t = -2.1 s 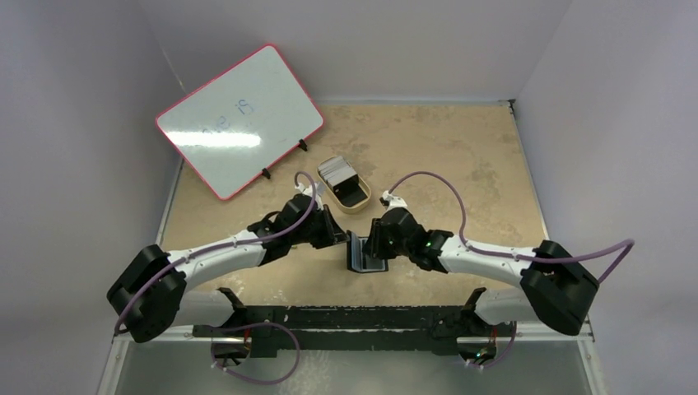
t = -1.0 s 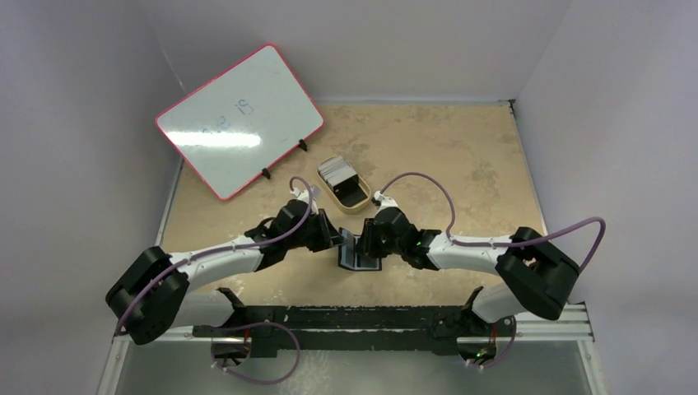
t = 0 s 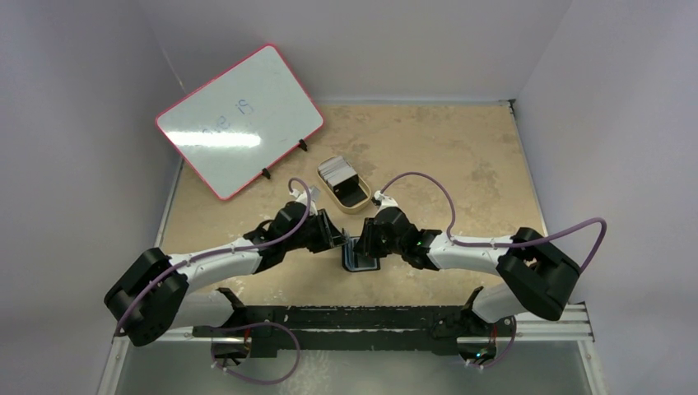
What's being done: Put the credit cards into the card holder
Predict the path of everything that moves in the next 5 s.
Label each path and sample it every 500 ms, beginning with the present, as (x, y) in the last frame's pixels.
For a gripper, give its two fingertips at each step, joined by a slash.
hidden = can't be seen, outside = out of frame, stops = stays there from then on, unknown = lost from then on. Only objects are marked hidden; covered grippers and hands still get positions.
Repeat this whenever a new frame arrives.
black card holder wallet: (361, 252) (360, 252) (360, 251) (360, 250) (359, 250) (351, 245) (352, 253) (349, 253) (343, 252) stops
robot's left gripper: (343, 241)/(347, 240) (341, 243)/(343, 242) (344, 240)/(344, 240) (347, 239)/(348, 239) (350, 239)/(351, 238) (341, 237)/(341, 237) (341, 239)/(342, 239) (330, 241)/(332, 240) (323, 243)/(326, 242) stops
robot's right gripper: (354, 248)/(359, 248) (355, 248)/(359, 248) (354, 249)/(359, 248) (353, 249)/(358, 249) (353, 249)/(358, 249) (355, 248)/(364, 247) (368, 226)/(380, 225) (365, 178)/(379, 171) (359, 179)/(366, 163) (348, 176)/(347, 161) (347, 184)/(344, 169)

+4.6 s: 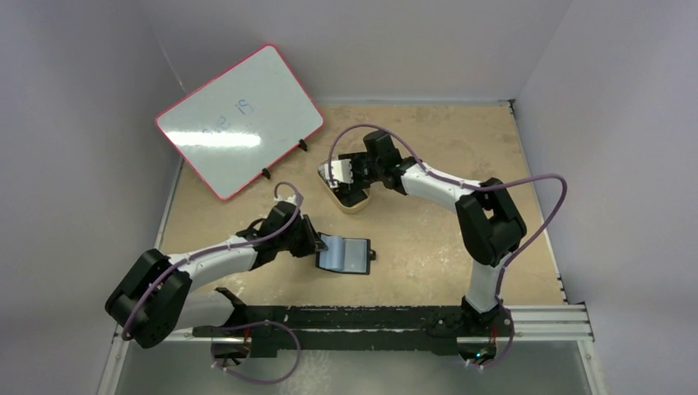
black credit card: hidden hidden hidden hidden hidden hidden hidden (351, 231) (347, 245) stops
robot's right gripper: (348, 179)/(346, 163) (345, 184)/(342, 169) (345, 181)/(342, 169) (344, 179)/(343, 172) (345, 175)/(345, 175) (348, 169)/(348, 169) (344, 161)/(344, 161) (353, 197)/(353, 197) (352, 241)/(352, 241) (355, 250)/(355, 250) (356, 244)/(356, 244)

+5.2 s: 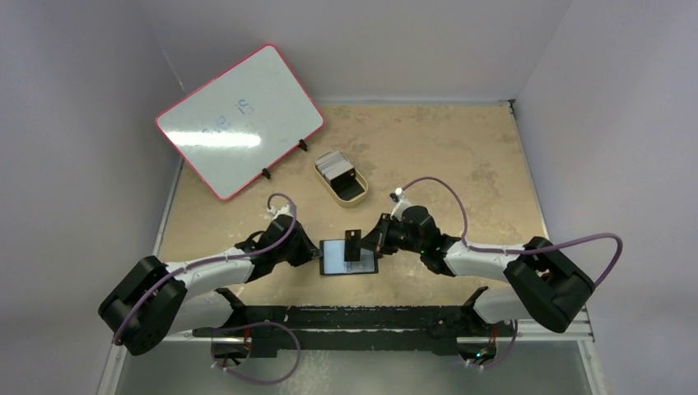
black card holder wallet: (349, 256) (349, 256) (349, 256) (349, 256) (349, 256) (349, 256) (349, 256) (349, 257) (350, 258) (352, 257) (363, 256)
black credit card: (352, 245) (352, 249) (351, 251) (350, 254) (351, 257) (347, 257) (341, 256) (337, 257) (336, 258) (338, 258) (349, 256)
robot's left gripper: (321, 253)/(321, 253) (321, 253)/(321, 253) (321, 253)/(321, 253) (321, 253)/(321, 253) (321, 253)/(321, 253) (321, 253)/(321, 253) (321, 253)/(321, 253) (321, 253)/(322, 253) (322, 254)/(322, 254) (323, 255)/(324, 254) (338, 249)/(341, 247)
robot's right gripper: (357, 243)/(357, 243) (357, 245)/(357, 245) (358, 248)/(358, 248) (355, 253)/(355, 253) (358, 256)/(358, 256) (354, 255)/(354, 255) (347, 253)/(347, 253) (340, 254)/(342, 255) (351, 247)/(359, 249) (362, 252)/(371, 254) (376, 242)/(385, 243)

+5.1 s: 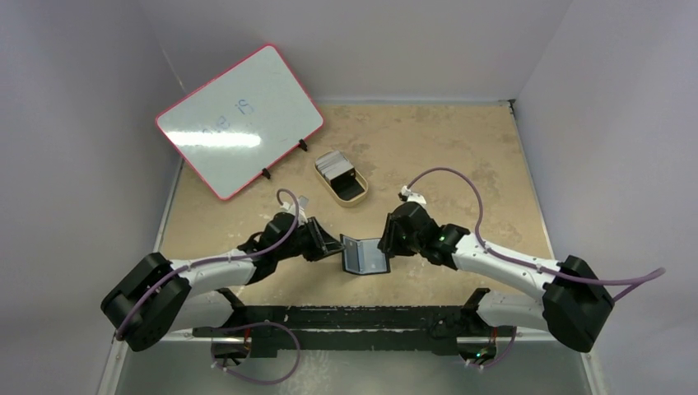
black card holder wallet: (365, 255) (375, 254) (377, 254) stops
robot's left gripper: (342, 248)/(344, 246) (365, 245)/(368, 243) (374, 244)/(377, 243) (372, 241)/(378, 240) (370, 243)/(378, 242) (367, 244)/(368, 244) (371, 246)/(373, 246) stops
robot's right gripper: (379, 245)/(389, 246) (384, 248)/(394, 248) (392, 250)/(399, 250) (394, 247)/(397, 247) (392, 245)/(398, 246) (393, 245)/(398, 245) (395, 247)/(399, 248) (388, 247)/(391, 247) stops

